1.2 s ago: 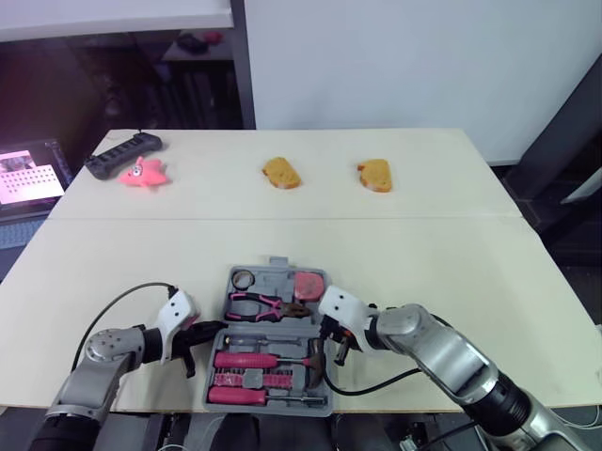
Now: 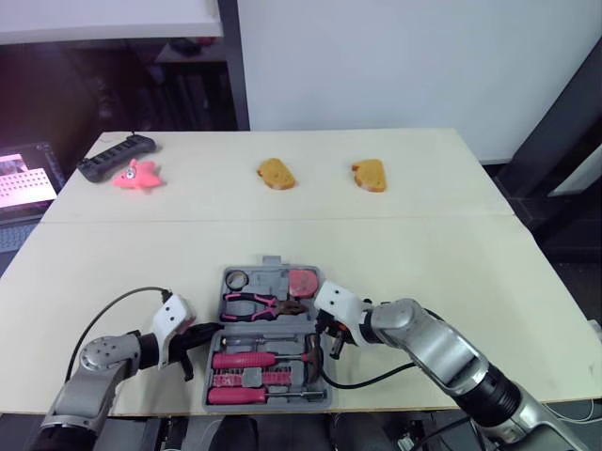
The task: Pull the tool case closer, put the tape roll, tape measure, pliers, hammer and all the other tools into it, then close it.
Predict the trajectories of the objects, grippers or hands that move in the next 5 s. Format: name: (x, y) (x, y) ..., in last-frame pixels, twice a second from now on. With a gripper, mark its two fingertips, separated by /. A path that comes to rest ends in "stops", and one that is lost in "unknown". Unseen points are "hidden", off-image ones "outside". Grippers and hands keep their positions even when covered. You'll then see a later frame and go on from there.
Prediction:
grey plastic tool case: (269, 337) (272, 338) (272, 337) (272, 337) (268, 339) (265, 341) (264, 336) (262, 335) (266, 348) (269, 360) (272, 370)
left gripper: (225, 325)/(221, 328) (187, 319)/(183, 321) (224, 361)/(221, 365) (237, 367)/(232, 372) (244, 371)/(235, 378) (241, 373)/(233, 379) (241, 372)/(233, 378) (236, 371)/(230, 376) (210, 356)/(205, 361) (183, 342)/(179, 346) (162, 330)/(158, 334)
right gripper: (320, 322)/(323, 326) (361, 310)/(360, 315) (338, 299)/(331, 309) (317, 288)/(320, 290) (315, 290)/(318, 293) (298, 277)/(307, 283) (295, 269)/(306, 280) (293, 279)/(303, 281) (332, 284)/(335, 302) (371, 288)/(367, 323) (402, 292)/(392, 340)

